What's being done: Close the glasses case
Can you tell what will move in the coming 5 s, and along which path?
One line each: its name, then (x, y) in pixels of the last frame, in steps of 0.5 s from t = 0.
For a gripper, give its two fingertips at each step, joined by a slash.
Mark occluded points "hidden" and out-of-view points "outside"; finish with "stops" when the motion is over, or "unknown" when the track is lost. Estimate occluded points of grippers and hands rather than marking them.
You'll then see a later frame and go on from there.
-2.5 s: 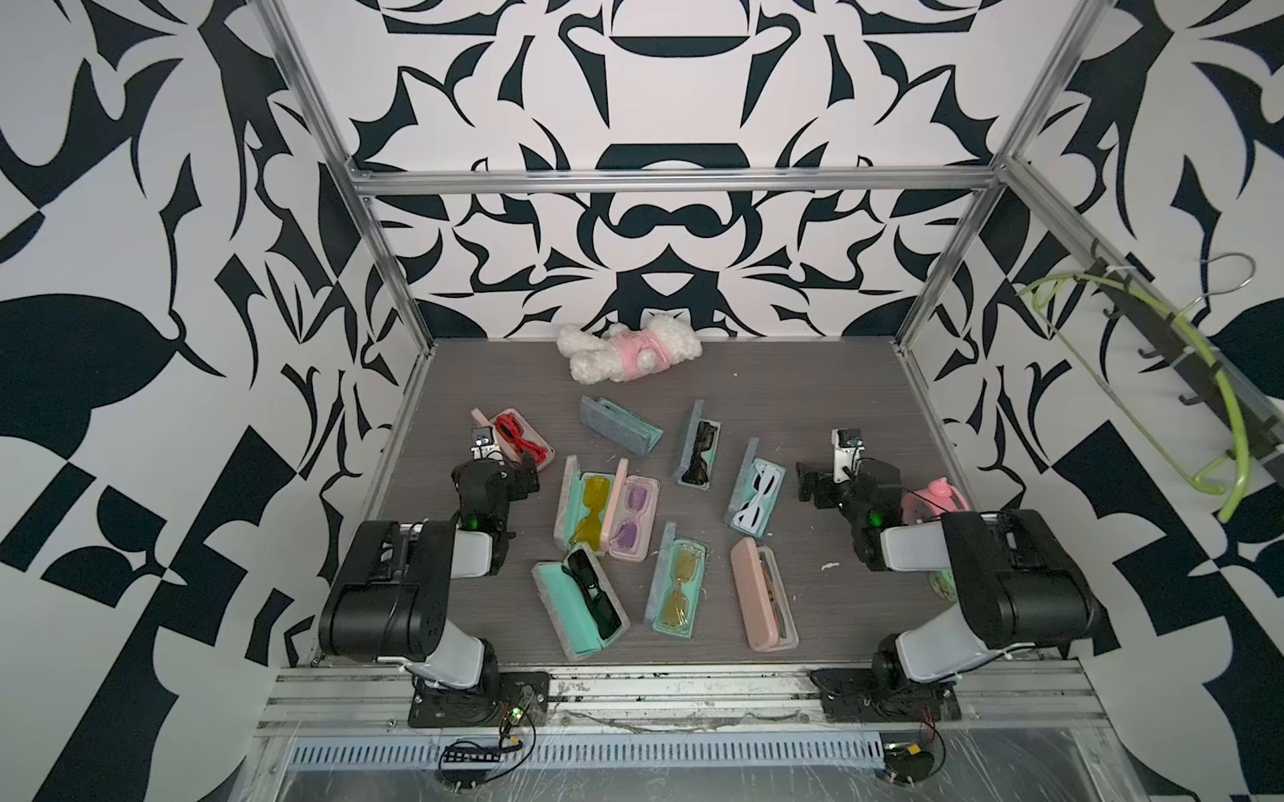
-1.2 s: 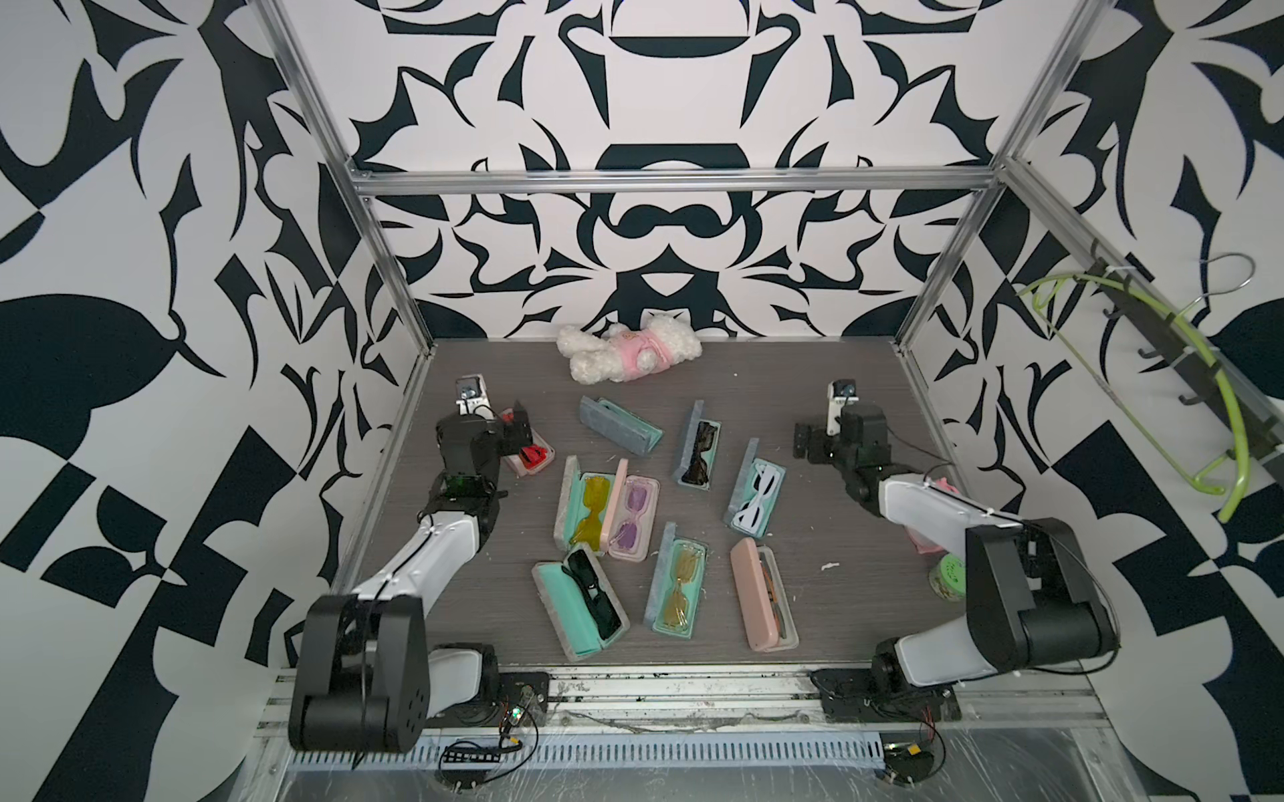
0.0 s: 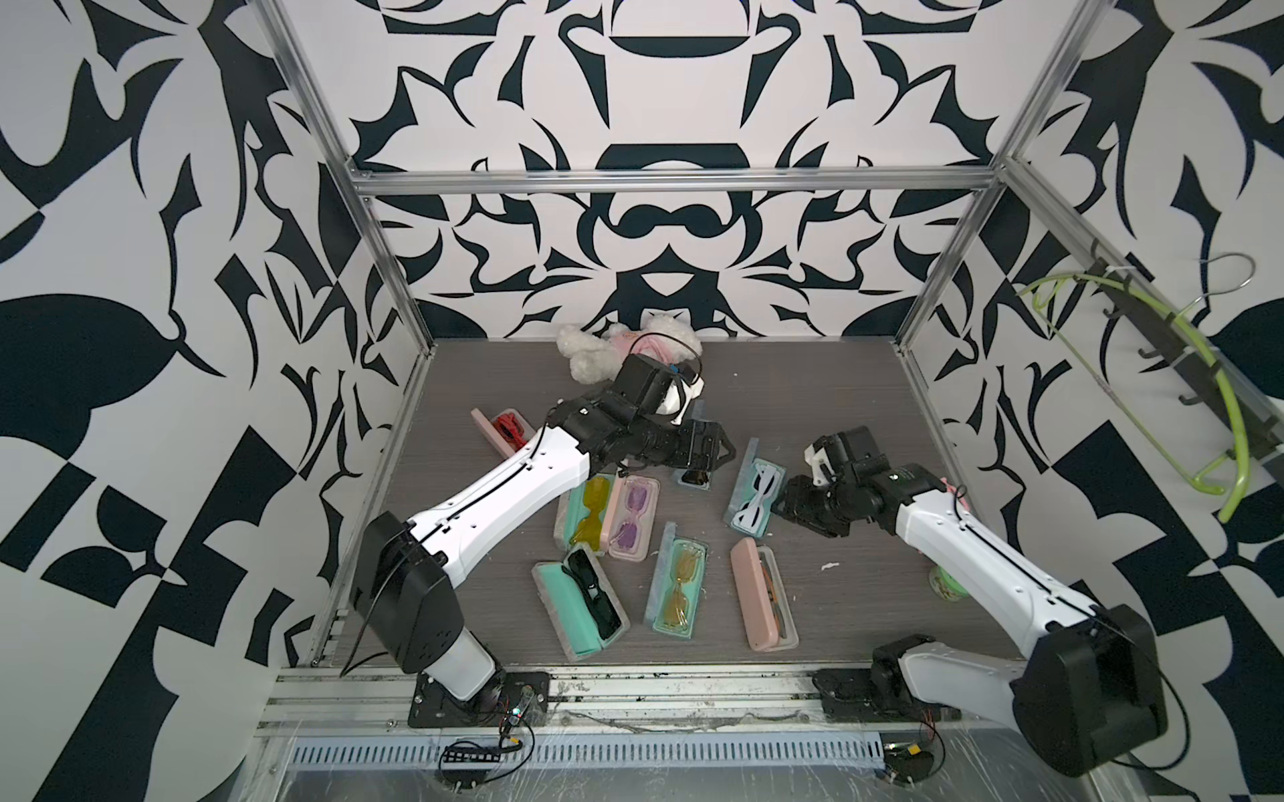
left gripper: (730, 457)/(726, 439) (736, 467)/(734, 453) (740, 469)/(736, 457) (741, 469)/(737, 457) (744, 468)/(740, 456) (747, 467)/(743, 456) (748, 470)/(744, 460) (745, 475)/(741, 465) (741, 478)/(738, 469) stops

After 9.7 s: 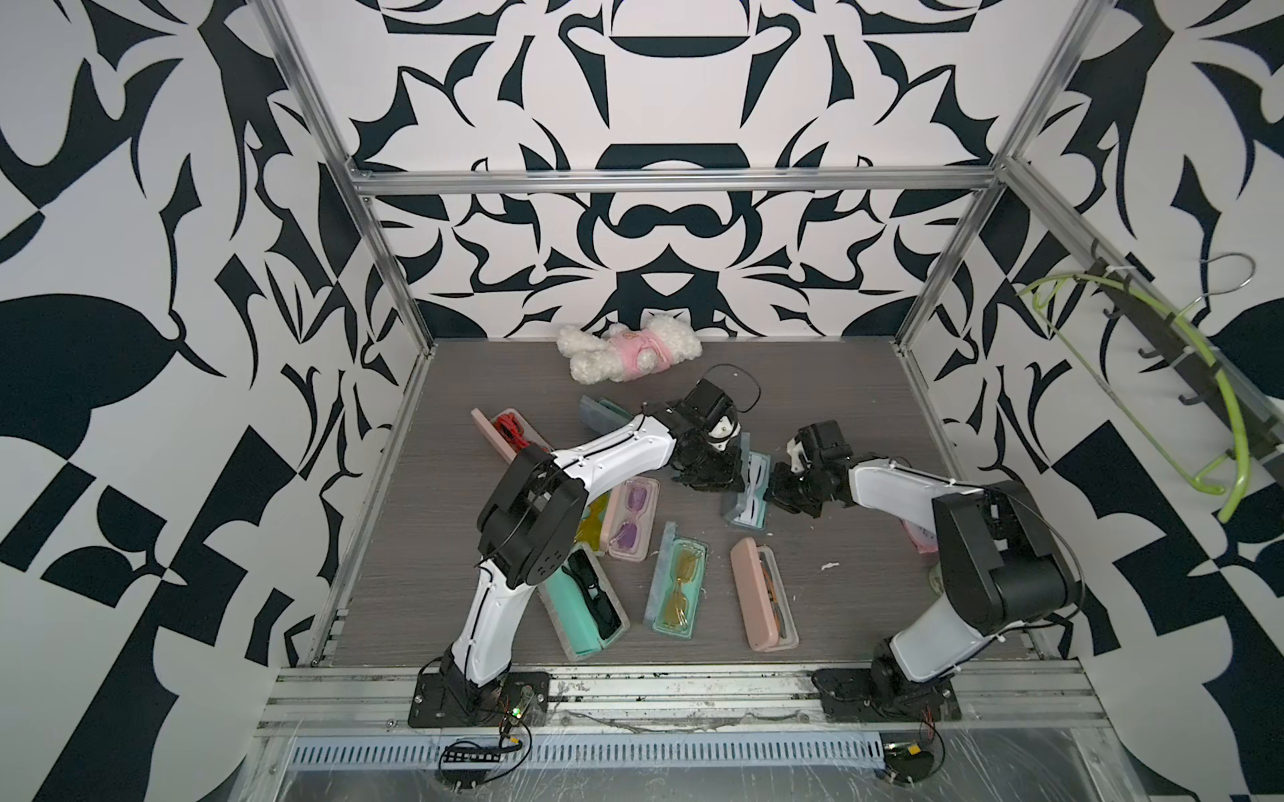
left gripper: (744, 487)/(742, 479) (758, 495)/(756, 485) (757, 501)/(755, 491) (759, 502)/(757, 493) (760, 500)/(758, 492) (762, 499)/(760, 491) (765, 494)/(764, 483) (769, 485)/(770, 469) (774, 477)/(775, 456) stops
right gripper: (764, 497)/(772, 477) (764, 497)/(772, 477) (766, 497)/(772, 477) (771, 495)/(778, 477) (779, 491)/(787, 477) (784, 486)/(792, 475) (782, 484)/(790, 474) (779, 485)/(787, 475) (775, 487)/(783, 477) (783, 482)/(791, 473) (794, 476)/(802, 467)

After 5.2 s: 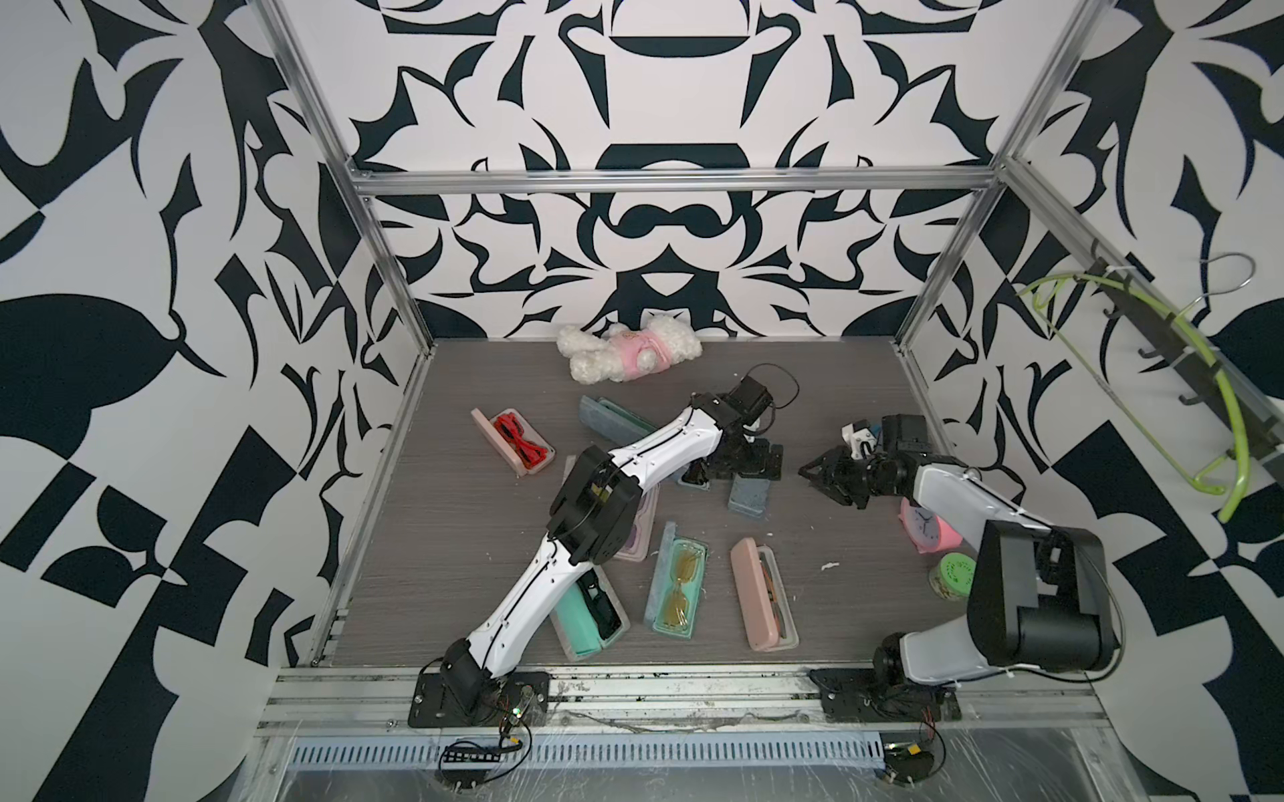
left gripper: (780, 477)/(782, 449) (771, 492)/(772, 462) (762, 507)/(762, 475) (740, 573)/(736, 551) (750, 589)/(746, 573) (758, 592)/(754, 578) stops
right gripper: (799, 473)/(806, 465) (792, 506)/(801, 496) (786, 539)/(796, 527) (790, 579)/(800, 565) (782, 589)/(790, 573) stops

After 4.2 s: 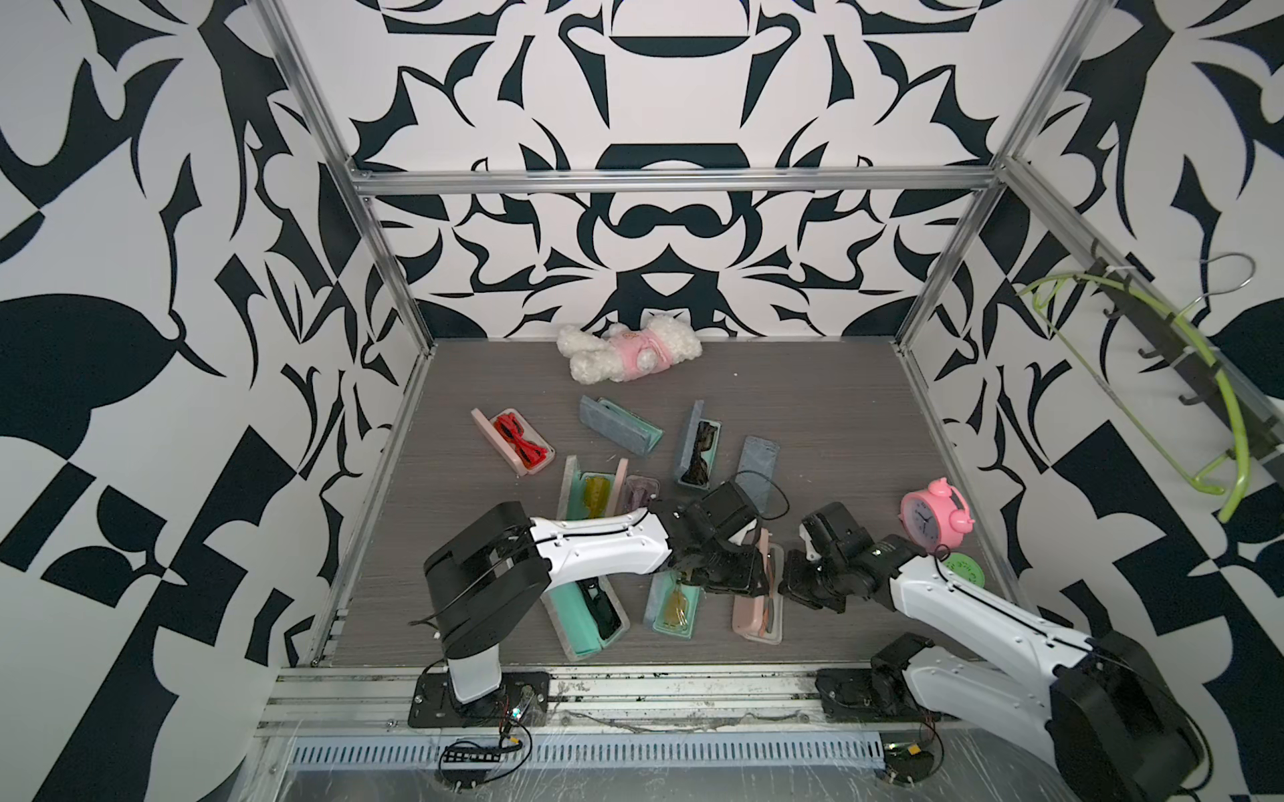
left gripper: (768, 591)/(764, 579) (766, 590)/(763, 579) (768, 591)/(766, 580) (774, 594)/(772, 582) (773, 597)/(771, 585) (772, 567)/(767, 547) (784, 555)/(776, 529) (786, 557)/(780, 531) (786, 562)/(782, 536) stops
right gripper: (778, 589)/(784, 567) (778, 589)/(784, 567) (778, 589)/(784, 567) (779, 589)/(785, 567) (782, 589)/(788, 567) (784, 589)/(789, 567) (784, 589)/(790, 566) (785, 587)/(792, 563) (787, 585)/(793, 559) (788, 582)/(794, 556) (795, 569)/(803, 547)

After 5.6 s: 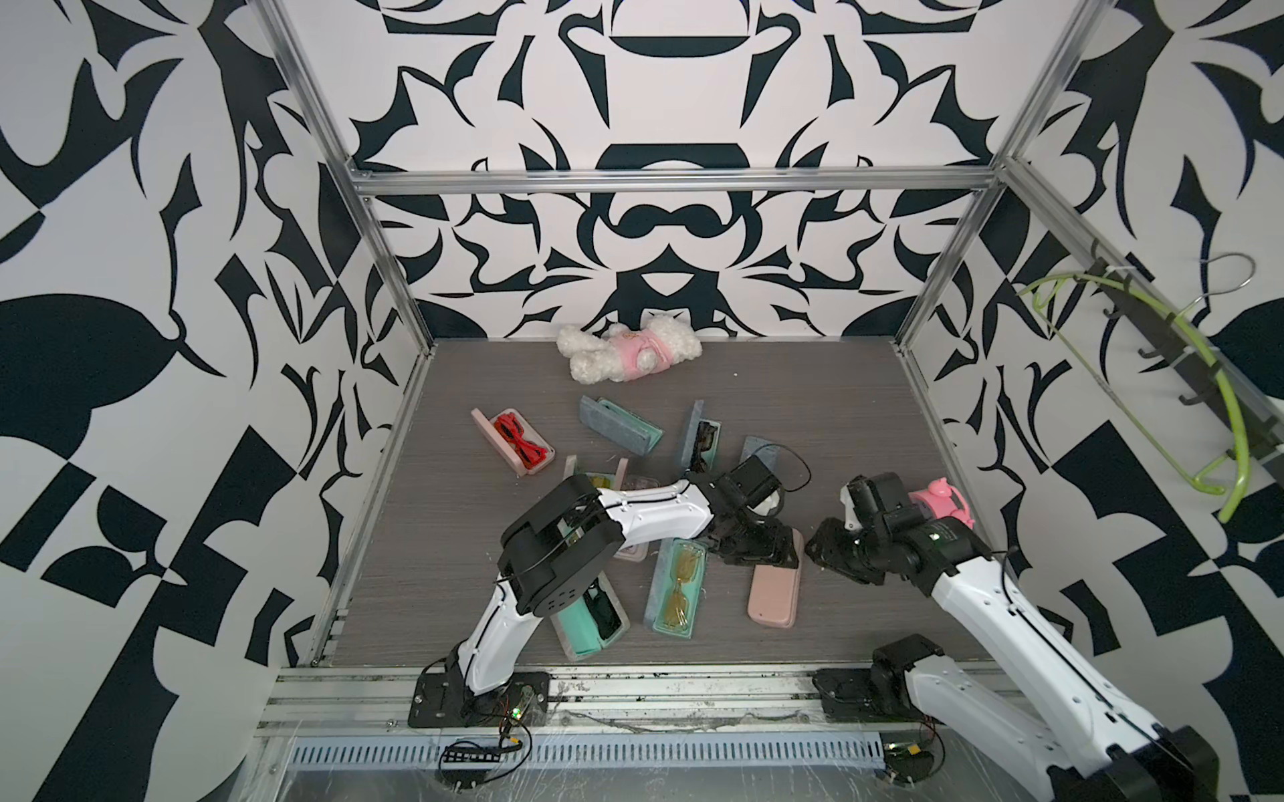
pink glasses case: (776, 579) (790, 583) (790, 581) (789, 583) (789, 572) (789, 542) (789, 513) (790, 501) stops
left gripper: (796, 565)/(792, 541) (788, 547)/(786, 522) (770, 507)/(768, 475) (723, 515)/(722, 480) (692, 522)/(692, 486) (686, 527)/(685, 492) (680, 533)/(679, 499) (669, 552)/(667, 519) (666, 564)/(663, 537) stops
right gripper: (805, 551)/(816, 533) (795, 549)/(812, 530) (782, 573)/(805, 547) (770, 586)/(782, 549) (762, 579)/(768, 537) (762, 542)/(768, 505) (762, 506)/(768, 474) (742, 523)/(748, 493) (701, 576)/(703, 546) (688, 591)/(688, 559) (686, 589)/(686, 557)

